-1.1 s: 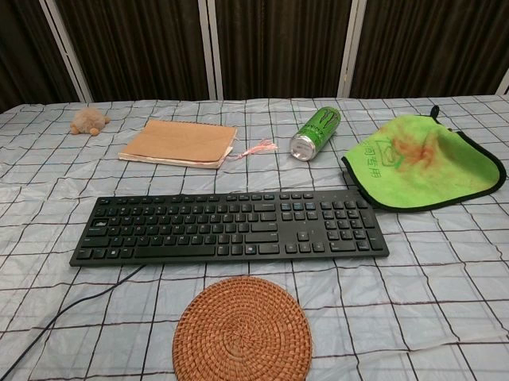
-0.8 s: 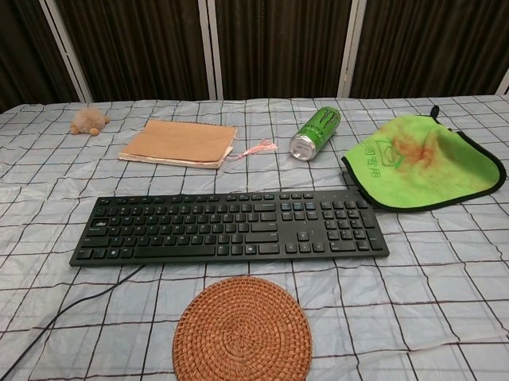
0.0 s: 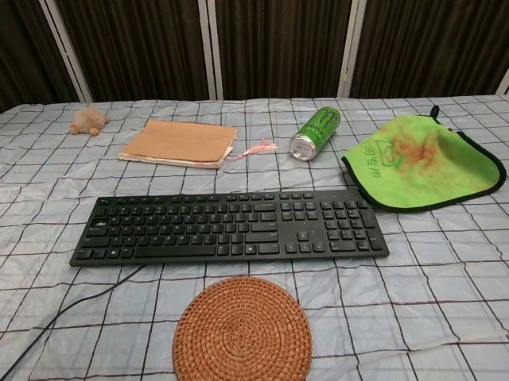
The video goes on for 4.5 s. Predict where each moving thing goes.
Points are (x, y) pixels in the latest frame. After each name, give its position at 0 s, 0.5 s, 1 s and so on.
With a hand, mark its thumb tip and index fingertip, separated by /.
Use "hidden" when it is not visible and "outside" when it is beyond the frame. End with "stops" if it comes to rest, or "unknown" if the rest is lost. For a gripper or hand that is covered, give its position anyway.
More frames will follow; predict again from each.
five-fingered robot hand: outside outside (2, 191)/(60, 177) (43, 207)/(92, 197) (60, 214)/(104, 204) (68, 218)/(110, 207) (74, 224)/(116, 210) (76, 223)/(118, 210) (53, 185)/(95, 154) (19, 144)/(61, 86)

